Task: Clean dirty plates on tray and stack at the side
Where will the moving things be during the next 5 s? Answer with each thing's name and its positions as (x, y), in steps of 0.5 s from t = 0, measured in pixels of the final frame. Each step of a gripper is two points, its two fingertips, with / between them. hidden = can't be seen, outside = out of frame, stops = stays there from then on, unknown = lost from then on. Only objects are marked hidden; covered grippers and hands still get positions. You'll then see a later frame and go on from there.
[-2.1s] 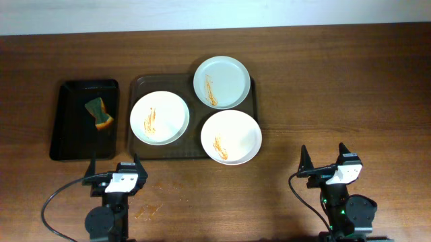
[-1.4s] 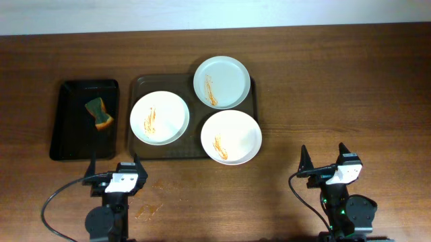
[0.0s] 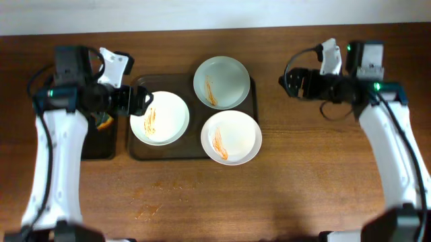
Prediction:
green and yellow sponge: (100, 114) (100, 114) (100, 114) (100, 114) (103, 114) (119, 113) (135, 113) (147, 119) (151, 119) (154, 116) (158, 122)
robot's left gripper: (120, 89)/(151, 96) (106, 109)/(137, 100) (63, 119)/(92, 100) (63, 118)/(91, 98) (84, 117)/(102, 105) (104, 117)/(104, 117) (125, 97)/(125, 97) (154, 124)/(154, 124) (151, 113)/(151, 113) (156, 116)/(156, 116) (157, 131)/(157, 131)
robot's right gripper: (280, 79)/(306, 81) (230, 77)/(260, 75) (185, 101)/(201, 98) (181, 116)/(188, 114) (186, 115)/(186, 115) (183, 119)/(183, 119) (187, 115)/(188, 115) stops

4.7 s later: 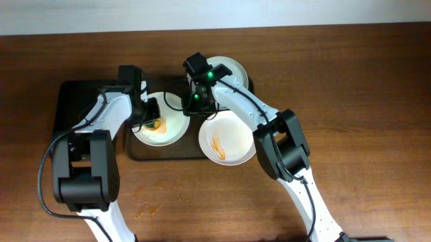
green and yellow sponge: (153, 118) (161, 125) (155, 119) (153, 116) (153, 124) (151, 126) (154, 123) (160, 123) (159, 125) (152, 122) (150, 115)
robot's left gripper: (153, 118)/(153, 118) (163, 125)/(163, 125) (155, 119)/(155, 119) (164, 118)/(164, 118) (144, 130)/(144, 130) (158, 117)/(158, 117) (157, 132)/(157, 132) (151, 122)/(151, 122) (158, 118)/(158, 118) (162, 120)/(162, 120) (151, 133)/(151, 133)

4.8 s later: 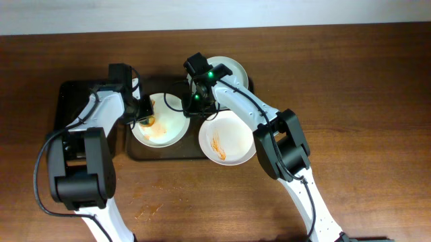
green and yellow sponge: (148, 115) (152, 114) (154, 117) (145, 110) (132, 90) (133, 91) (133, 91) (134, 90) stops
white plate: (160, 120) (160, 120) (161, 120) (164, 120) (179, 111) (194, 90) (189, 74) (224, 82) (269, 96) (302, 106) (301, 106)
robot's left gripper: (147, 116)/(147, 116) (166, 128)/(166, 128) (146, 116)/(146, 116) (146, 97)/(146, 97) (133, 89)/(133, 89) (135, 89)/(135, 89) (135, 89)/(135, 89) (136, 89)/(136, 89) stops
robot's right gripper: (187, 117)/(187, 117) (187, 117)/(187, 117) (187, 117)/(187, 117) (188, 118)/(188, 118) (203, 94)/(203, 94) (215, 75)/(216, 74) (206, 70)/(207, 70) (263, 67)/(263, 67) (340, 105)/(340, 105) (324, 114)/(336, 120) (266, 108)/(280, 110)

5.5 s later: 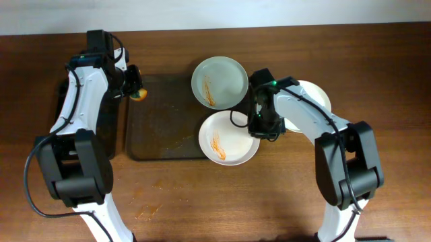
green and yellow sponge: (138, 89) (138, 89) (138, 89) (138, 89) (138, 89) (138, 89) (138, 91) (142, 103) (156, 121) (160, 122) (161, 114)
pale pink plate: (229, 138) (219, 141) (203, 136) (192, 129) (185, 126) (177, 124) (170, 126) (169, 126) (165, 124) stops
robot's left gripper: (138, 87)/(138, 87) (138, 87)/(138, 87) (138, 87)/(138, 87) (138, 87)/(138, 87) (138, 87)/(138, 87) (138, 87)/(138, 87) (138, 87)/(138, 87) (140, 104)/(140, 104) (154, 128)/(154, 128) (160, 125)/(160, 125) (160, 110)/(160, 110)
robot's right gripper: (258, 137)/(261, 137) (256, 140)/(256, 140) (229, 128)/(229, 128) (212, 127)/(213, 127) (204, 126)/(206, 126) (201, 119)/(211, 121) (196, 128)/(202, 129) (196, 123)/(197, 123) (193, 125)/(193, 125) stops

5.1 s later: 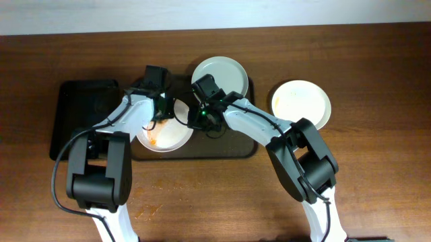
green and yellow sponge: (162, 112) (155, 132) (162, 120) (162, 130) (162, 120) (164, 108) (164, 114) (163, 123) (157, 130) (150, 127) (161, 113)
robot's left gripper: (160, 115)/(160, 115) (150, 115)/(150, 115) (168, 117)/(168, 117) (157, 139)/(157, 139) (159, 117)/(159, 117) (157, 103)/(157, 103) (164, 140)/(164, 140) (153, 137)/(153, 137) (160, 118)/(160, 118) (146, 137)/(146, 137) (164, 121)/(164, 121)

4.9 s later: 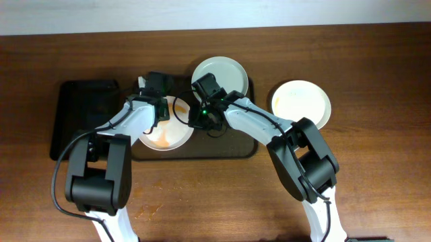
green and yellow sponge: (160, 112) (163, 116) (152, 94) (150, 94) (149, 95) stops
pale pink plate: (165, 123) (165, 123) (166, 124) (177, 114) (197, 94) (202, 88) (232, 84) (302, 87) (301, 106) stops
pale blue-grey plate: (220, 83) (220, 83) (220, 83) (220, 83) (220, 83) (220, 83) (220, 83) (220, 83) (220, 83) (209, 91) (193, 104)
robot's left gripper: (151, 115)/(151, 115) (166, 117)/(166, 117) (152, 93)/(152, 93) (151, 94)/(151, 94) (150, 94)/(150, 94) stops
robot's right gripper: (193, 124)/(193, 124) (194, 124)/(194, 124) (192, 125)/(197, 126) (205, 130)/(206, 130) (232, 92)/(232, 92) (227, 85)/(227, 85) (250, 79)/(251, 79) (338, 105)/(338, 105) (264, 83)/(273, 86) (240, 94)/(245, 97) (214, 102)/(227, 104)

